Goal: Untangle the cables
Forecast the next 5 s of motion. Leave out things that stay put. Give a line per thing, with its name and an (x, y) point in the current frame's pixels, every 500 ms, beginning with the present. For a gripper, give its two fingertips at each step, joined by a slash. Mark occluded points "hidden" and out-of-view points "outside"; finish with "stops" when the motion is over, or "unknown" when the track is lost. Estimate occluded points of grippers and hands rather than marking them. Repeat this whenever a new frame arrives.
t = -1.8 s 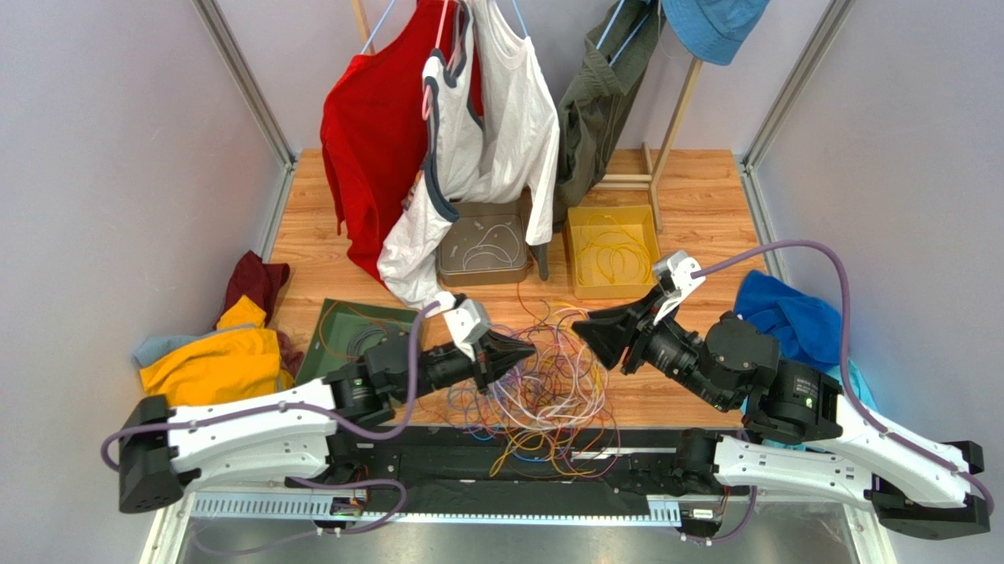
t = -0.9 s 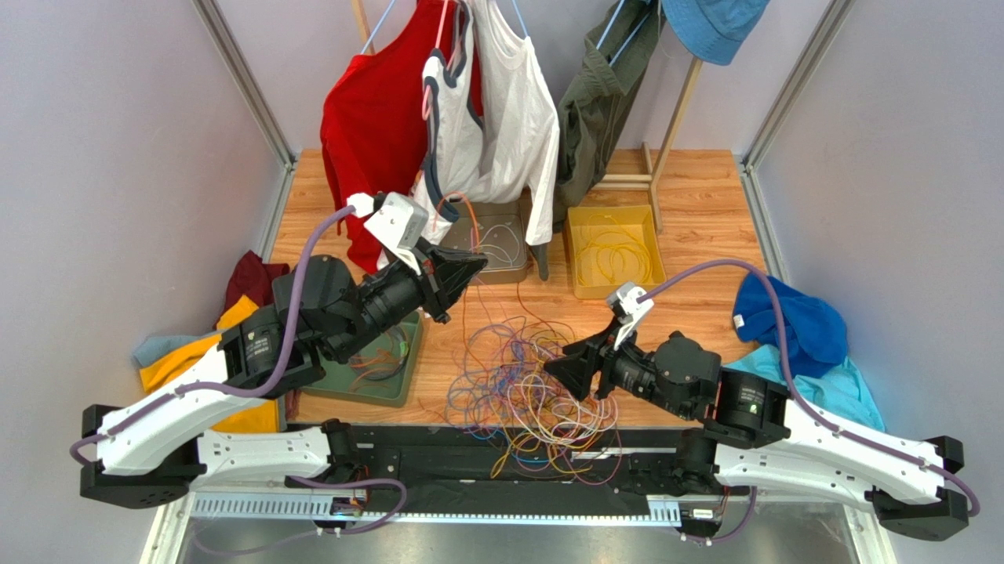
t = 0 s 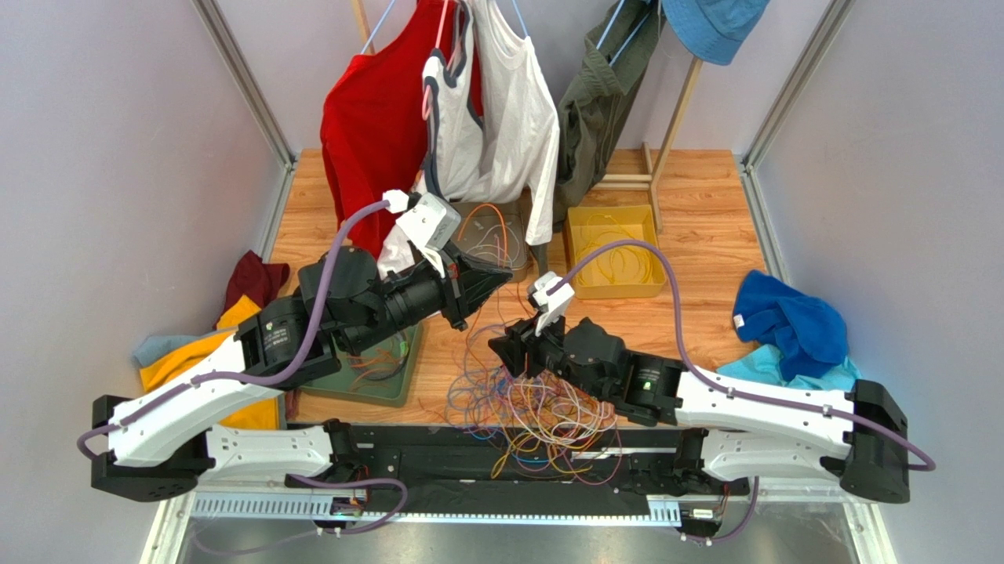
orange-red cable: (500, 295) (493, 300) (505, 343) (505, 348) (505, 348) (501, 352) (472, 379) stops
pink cable: (524, 370) (528, 362) (588, 302) (603, 280) (594, 277) (581, 271) (468, 242) (495, 250) (466, 269) (382, 297) (341, 325)
robot's left gripper: (511, 271)/(511, 271) (494, 276)/(494, 276) (454, 296)/(497, 316) (480, 318)/(511, 344) (545, 314)/(568, 352) (563, 308)/(563, 308) (486, 192)/(486, 192) (513, 191)/(513, 191) (467, 231)/(467, 231) (367, 254)/(367, 254) (316, 250)/(316, 250)
robot's right gripper: (491, 341)/(505, 330) (524, 315)/(524, 315) (615, 224)/(615, 224) (623, 181)/(623, 181) (579, 193)/(579, 193) (611, 221)/(612, 219) (587, 319)/(615, 289) (556, 345)/(584, 321) (565, 357)/(589, 337) (577, 354)/(599, 337) (576, 355)/(598, 338)

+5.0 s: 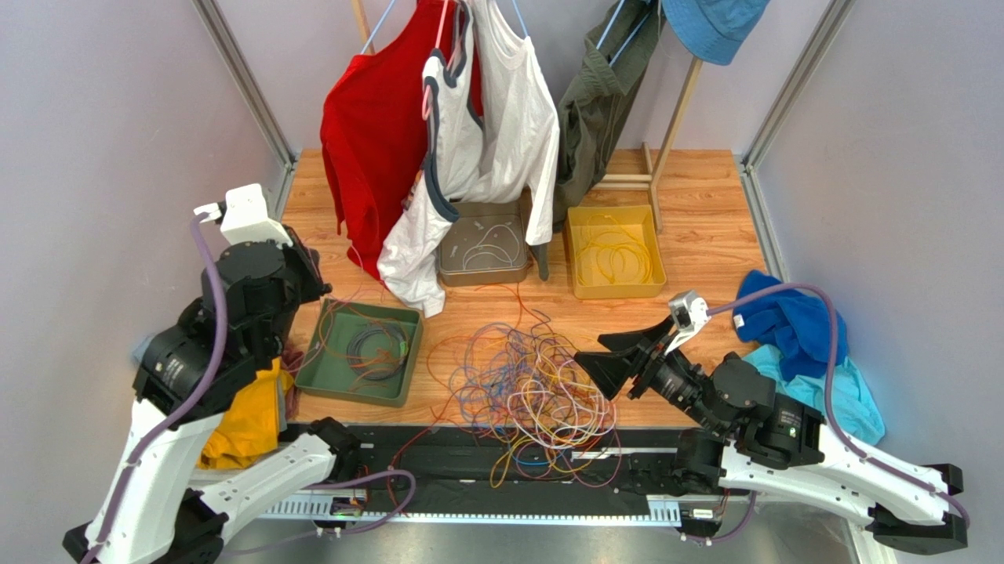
pink cable: (340, 326) (369, 333) (370, 340) (362, 337) stops
blue cable: (494, 382) (494, 382) (494, 382) (494, 382) (494, 382) (494, 382) (494, 382) (494, 382) (494, 376) (487, 360) (499, 345)
robot's left gripper: (317, 251)/(317, 251) (357, 288)/(357, 288) (357, 312)/(357, 312) (340, 345)/(347, 335) (318, 327)/(343, 295) (437, 341)/(461, 336) (456, 377)/(483, 377) (480, 379)/(488, 379) (477, 334)/(477, 334) (466, 273)/(466, 273) (491, 229)/(491, 229)
robot's right gripper: (575, 355)/(598, 338) (580, 360)/(602, 344) (576, 363)/(599, 347) (571, 366)/(595, 350) (566, 367)/(590, 351) (549, 373)/(573, 358) (550, 373)/(573, 359) (552, 374)/(576, 360) (555, 372)/(578, 359) (561, 373)/(583, 360) (576, 368)/(598, 356)

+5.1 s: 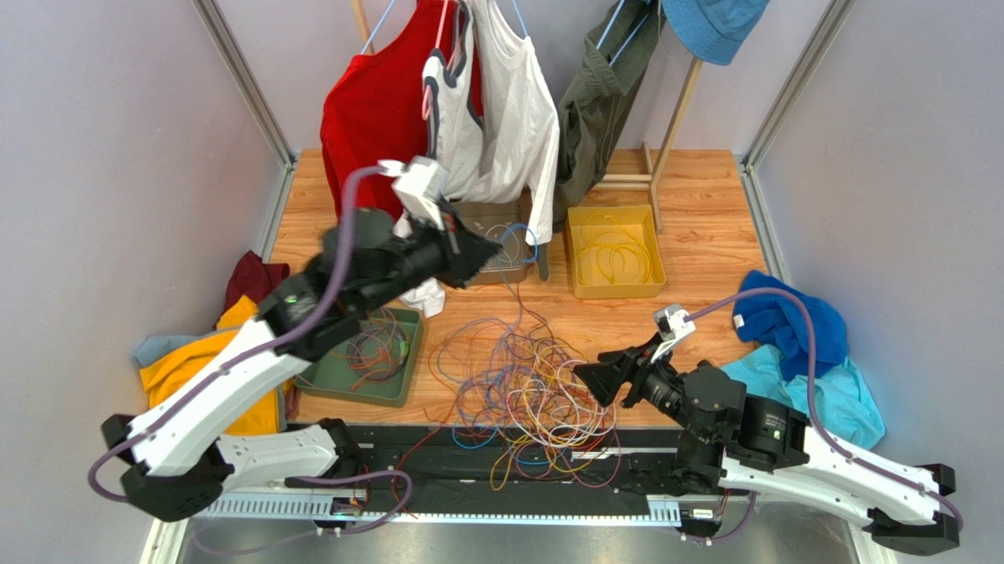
white cable: (559, 412) (559, 412) (559, 412) (561, 403) (570, 352) (558, 308) (549, 320) (547, 327) (547, 332) stops
blue cable: (500, 343) (494, 393) (494, 393) (494, 393) (495, 394) (497, 401) stops
robot's left gripper: (502, 246)/(502, 246) (517, 337)/(529, 342) (494, 347)/(501, 349) (492, 353)/(498, 355) (469, 333)/(482, 336) (489, 320)/(515, 337) (526, 321)/(540, 350) (548, 341)/(561, 364) (512, 330)/(533, 354) (537, 357)/(555, 373) (530, 347)/(530, 347)
robot's right gripper: (575, 368)/(598, 357) (570, 372)/(594, 360) (566, 389)/(593, 379) (596, 390)/(596, 389) (627, 275)/(627, 275) (610, 248)/(610, 248) (592, 259)/(592, 259) (589, 262)/(589, 262) (590, 269)/(590, 269) (582, 271)/(582, 271) (599, 271)/(599, 271)

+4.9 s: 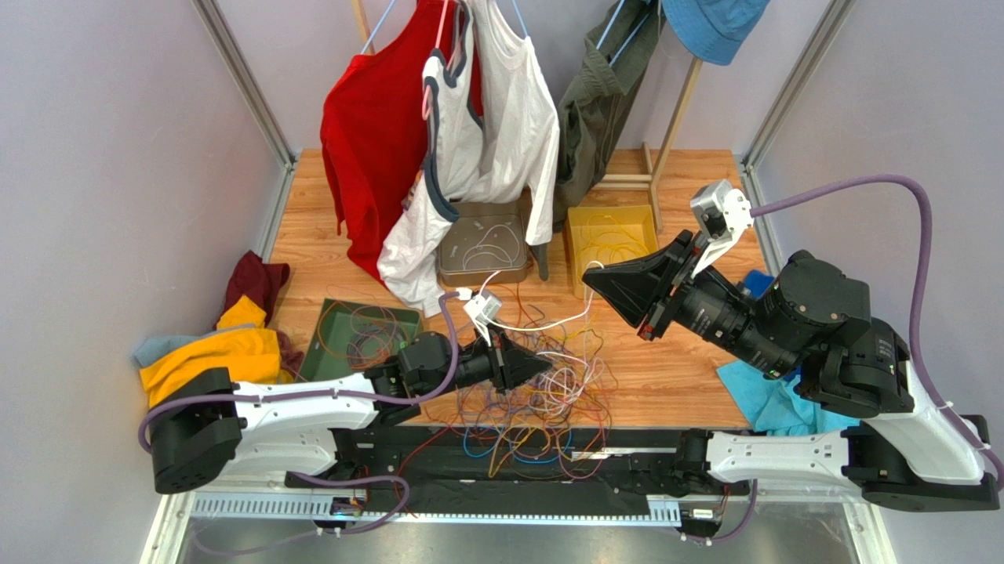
tangle of multicoloured cables: (527, 395) (515, 389) (498, 381) stops
orange-red cable: (469, 382) (469, 382) (472, 381) (475, 381) (475, 381) (475, 381) (484, 370) stops
white cable: (547, 340) (534, 328) (517, 320) (521, 317) (525, 316) (530, 318) (521, 281) (503, 279) (512, 283) (516, 285) (526, 304)
blue cable: (500, 406) (496, 400) (486, 394) stops
robot's left gripper: (551, 362)/(551, 362) (464, 304)/(464, 304) (471, 234)/(471, 234) (537, 233)/(537, 233) (546, 237)/(546, 237) (545, 242)/(545, 242) (486, 192)/(486, 192) (467, 152)/(467, 152) (516, 176)/(516, 176) (533, 192)/(533, 192) (508, 213)/(508, 213)
robot's right gripper: (584, 271)/(584, 271) (640, 293)/(651, 283) (577, 345)/(597, 330) (538, 329)/(561, 308) (532, 331)/(558, 313) (549, 318)/(550, 317) (603, 339)/(603, 339) (581, 371)/(606, 368) (531, 332)/(559, 314) (499, 331)/(504, 327) (537, 350)/(537, 350)

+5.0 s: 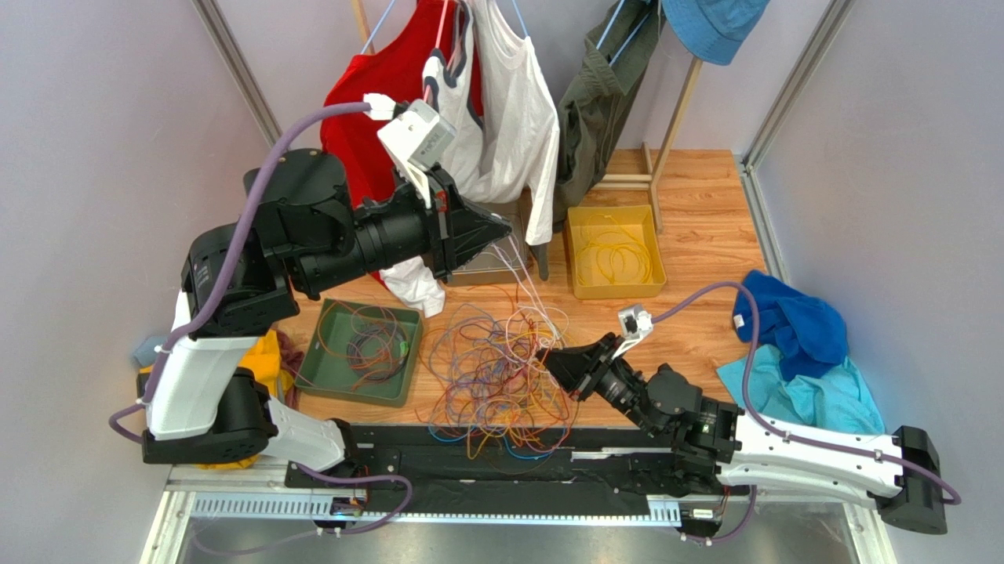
white cable: (527, 306) (431, 232) (479, 251) (494, 263) (500, 270) (575, 292) (581, 325) (577, 343) (576, 349) (577, 352) (576, 359)
robot's left gripper: (506, 220)/(506, 220) (384, 102)/(384, 102) (429, 102)/(429, 102) (462, 118)/(462, 118) (494, 141)/(494, 141) (447, 227)/(488, 252) (480, 309)/(505, 331) (557, 332)/(571, 370) (577, 332)/(589, 372) (596, 344)/(596, 344) (554, 352)/(554, 352)
robot's right gripper: (539, 354)/(539, 354) (563, 402)/(577, 399) (570, 351)/(591, 339) (533, 345)/(560, 323) (491, 312)/(507, 301) (549, 242)/(549, 242) (589, 225)/(589, 225) (568, 247)/(568, 247) (558, 260)/(558, 260) (560, 272)/(560, 272) (594, 296)/(594, 296)

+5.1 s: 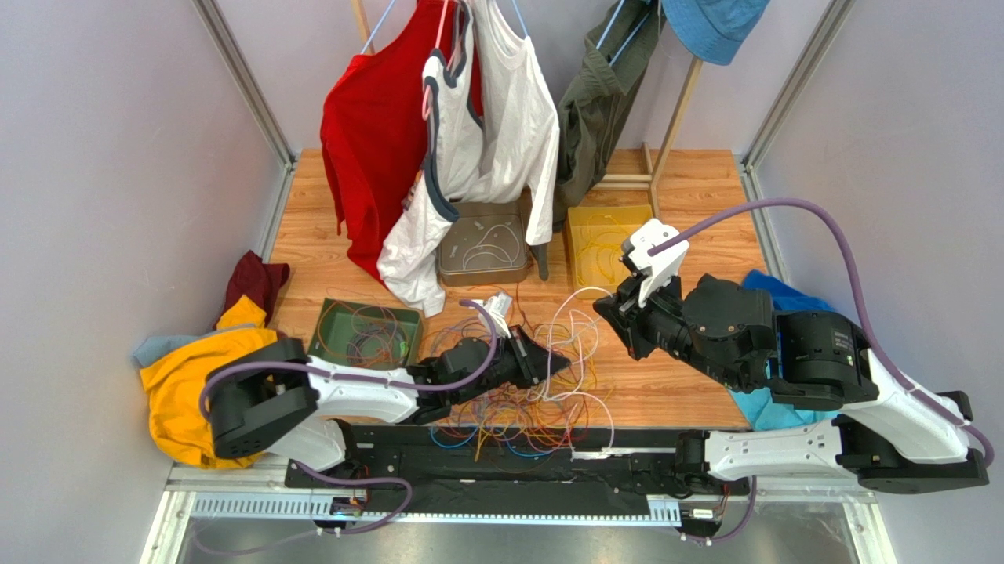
white cable: (576, 360) (604, 312) (655, 298) (745, 305) (781, 282) (635, 289) (541, 268) (509, 217) (474, 193) (487, 245) (483, 254)
robot's left gripper: (563, 363)/(563, 363) (521, 392)/(543, 389) (517, 392)/(538, 389) (531, 386)/(545, 382) (525, 389)/(542, 388) (510, 320)/(538, 336) (447, 340)/(479, 354) (428, 353)/(458, 366) (420, 362)/(450, 374) (422, 365)/(452, 378) (427, 366)/(457, 379)
robot's right gripper: (599, 301)/(599, 301) (663, 226)/(663, 226) (743, 183)/(743, 183) (936, 157)/(936, 157) (877, 160)/(877, 160) (664, 201)/(664, 201) (548, 172)/(548, 172) (507, 70)/(507, 70) (471, 80)/(471, 80) (481, 177)/(481, 177) (466, 231)/(492, 221)

